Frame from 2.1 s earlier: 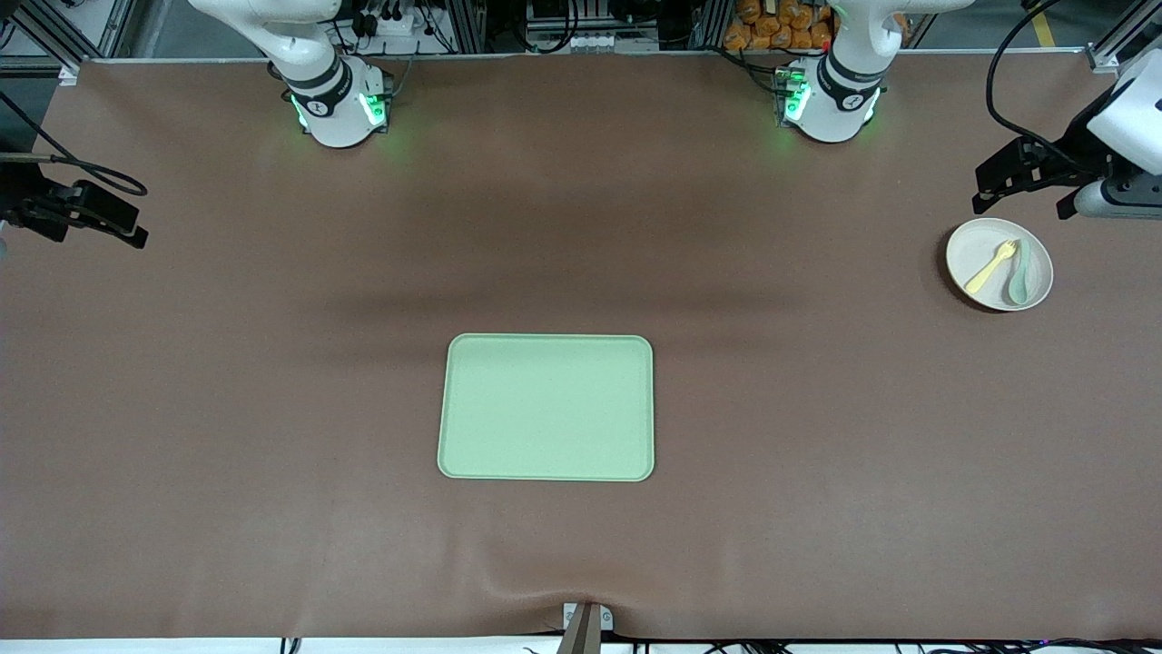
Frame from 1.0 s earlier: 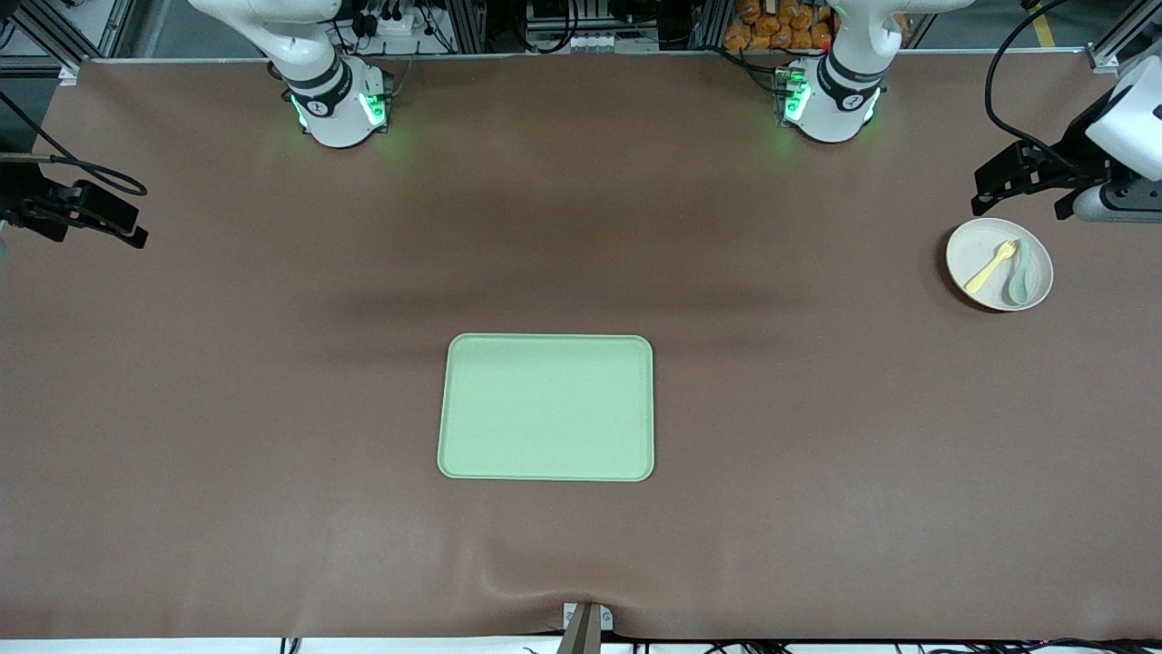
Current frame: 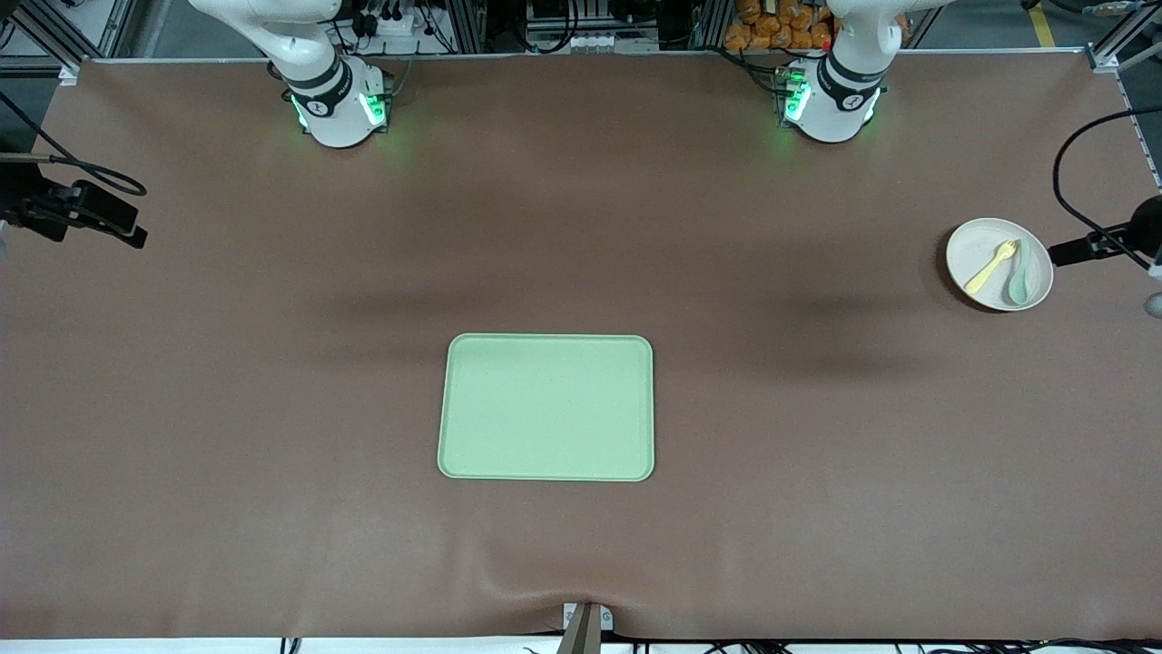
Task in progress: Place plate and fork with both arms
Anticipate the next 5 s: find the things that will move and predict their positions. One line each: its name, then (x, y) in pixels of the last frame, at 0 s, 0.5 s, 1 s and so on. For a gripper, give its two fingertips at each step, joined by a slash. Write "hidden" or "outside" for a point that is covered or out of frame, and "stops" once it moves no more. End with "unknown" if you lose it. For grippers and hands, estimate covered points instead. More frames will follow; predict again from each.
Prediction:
robot's left gripper: (1055, 255)/(1124, 235) (1130, 239)/outside (1147, 220)/outside (1109, 206)/(1156, 200) (1090, 207)/(1134, 208) (1066, 250)/(1110, 256) (1046, 267)/(1088, 275) (1037, 269)/(1078, 277) (1044, 274)/(1057, 277) (1051, 279)/(1054, 281) (1045, 285)/(1047, 286)

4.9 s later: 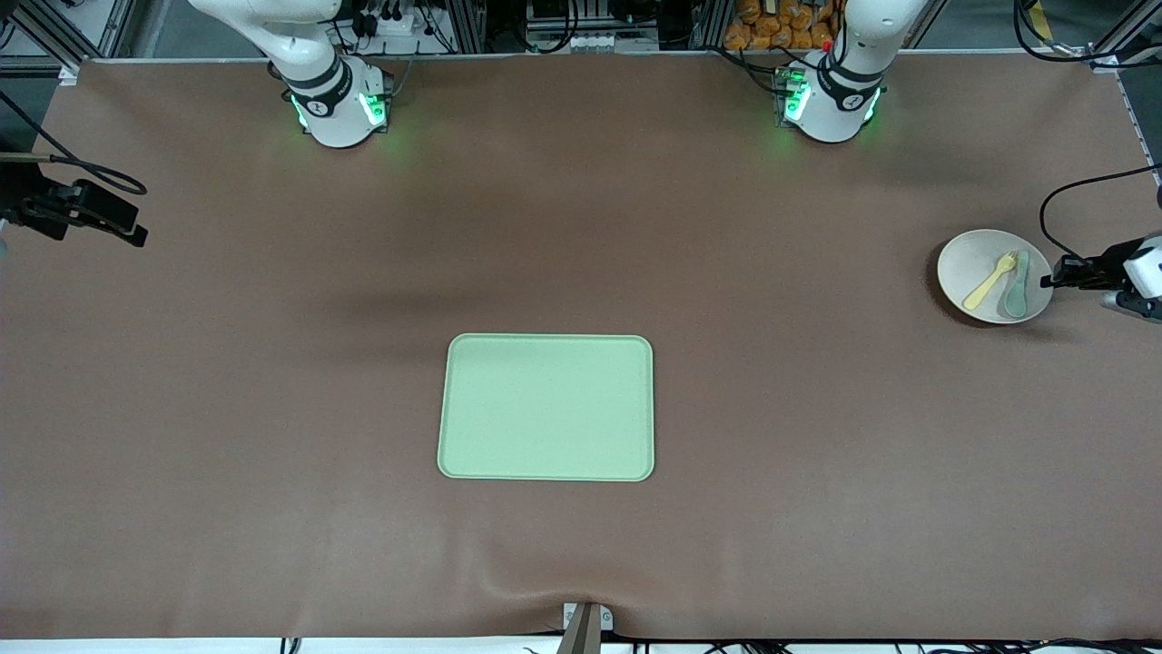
round beige plate: (995, 276) (974, 312) (864, 353) (753, 394) (652, 423) (595, 422) (569, 417) stops
yellow fork: (990, 282) (969, 317) (860, 357) (751, 396) (650, 425) (593, 424) (569, 418) stops
pale green spoon: (1017, 285) (1000, 319) (892, 357) (783, 395) (683, 421) (623, 417) (598, 410) stops
robot's left gripper: (1045, 283)/(1047, 284) (1030, 317)/(1032, 317) (950, 376)/(952, 376) (810, 386)/(812, 386) (701, 406)/(703, 405) (638, 400)/(640, 400) (611, 391)/(613, 390) (607, 399)/(624, 393) (672, 425)/(722, 409) (799, 400)/(855, 376) (933, 307)/(997, 283)
robot's right gripper: (67, 233)/(141, 239) (67, 233)/(141, 239) (67, 233)/(141, 239) (68, 233)/(141, 239) (67, 233)/(141, 239) (68, 233)/(142, 239) (74, 233)/(146, 238) (76, 234)/(147, 239) (116, 247)/(184, 248) (246, 331)/(309, 327) (354, 391)/(412, 397)

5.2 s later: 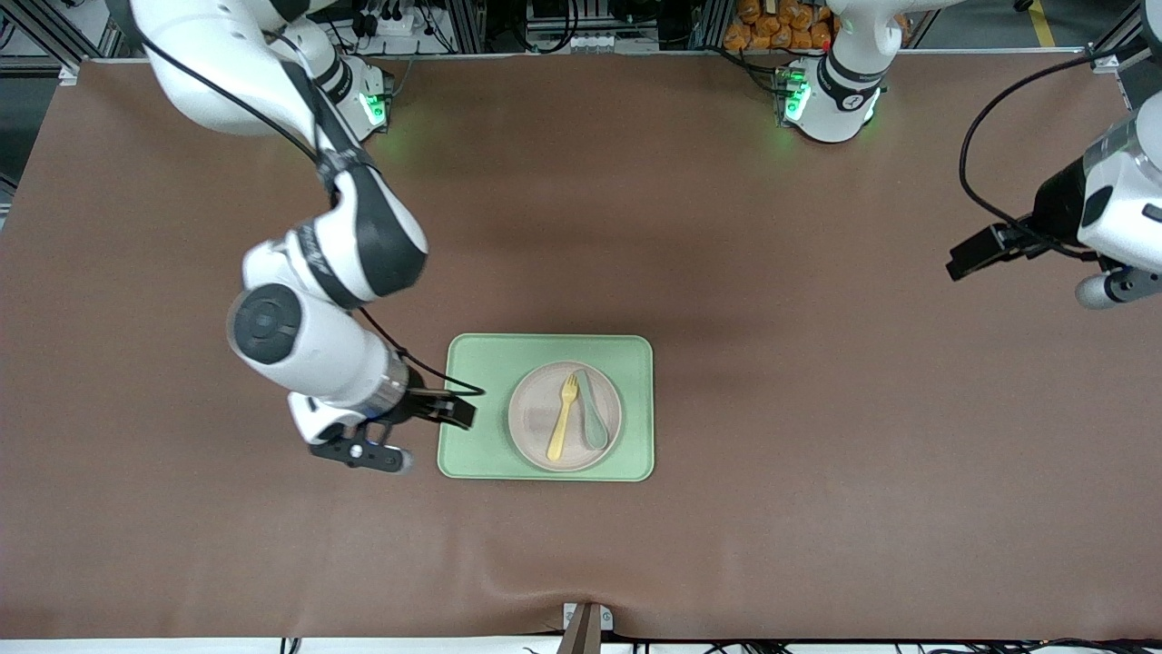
yellow fork: (563, 418) (563, 418) (563, 418) (563, 418) (563, 418) (558, 418) (539, 423) (507, 428) (488, 427) (481, 425) (476, 423)
robot's left gripper: (953, 273)/(1021, 252) (928, 219)/(1002, 207) (951, 206)/(1029, 202) (959, 200)/(1038, 195) stops
robot's right gripper: (408, 412)/(463, 422) (474, 429)/(519, 440) (515, 419)/(551, 428) (536, 408)/(568, 415) (546, 399)/(574, 405) (554, 396)/(571, 400) (539, 400)/(553, 404) (502, 407)/(517, 411) (477, 407)/(491, 410) (466, 405)/(480, 408) (457, 400)/(490, 406)

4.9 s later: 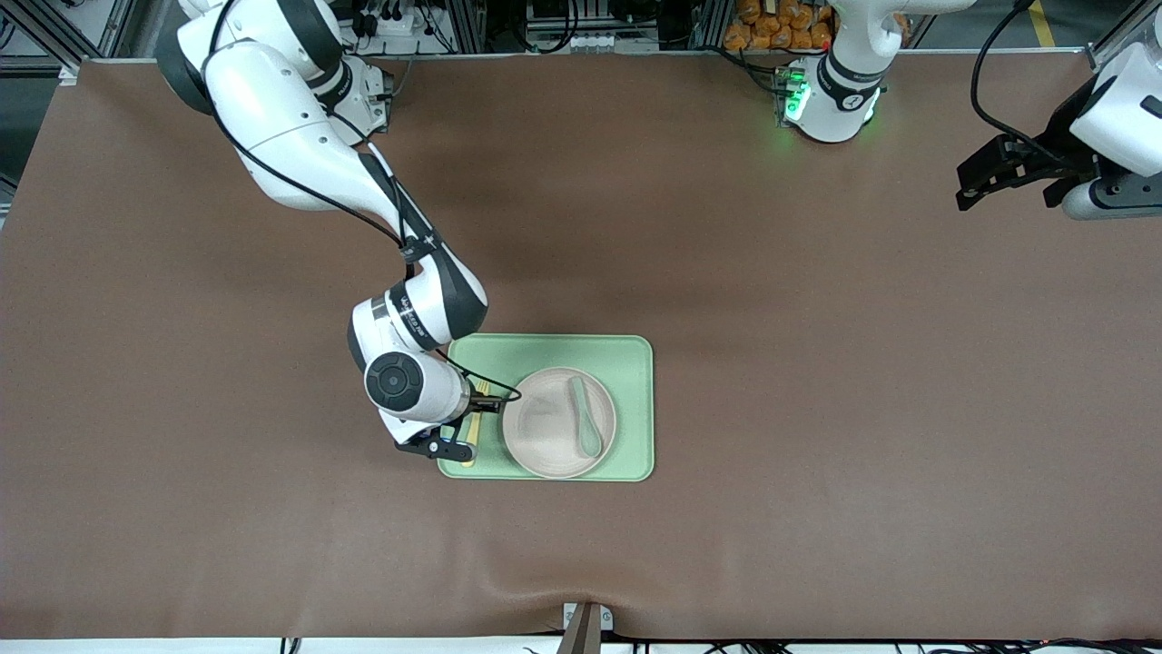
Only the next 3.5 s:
robot's right gripper: (461, 400)/(486, 405) (417, 401)/(468, 412) (296, 395)/(354, 405) (169, 353)/(233, 361) (124, 266)/(191, 275) (130, 218)/(196, 225) (95, 238)/(168, 244) (90, 244)/(164, 248)

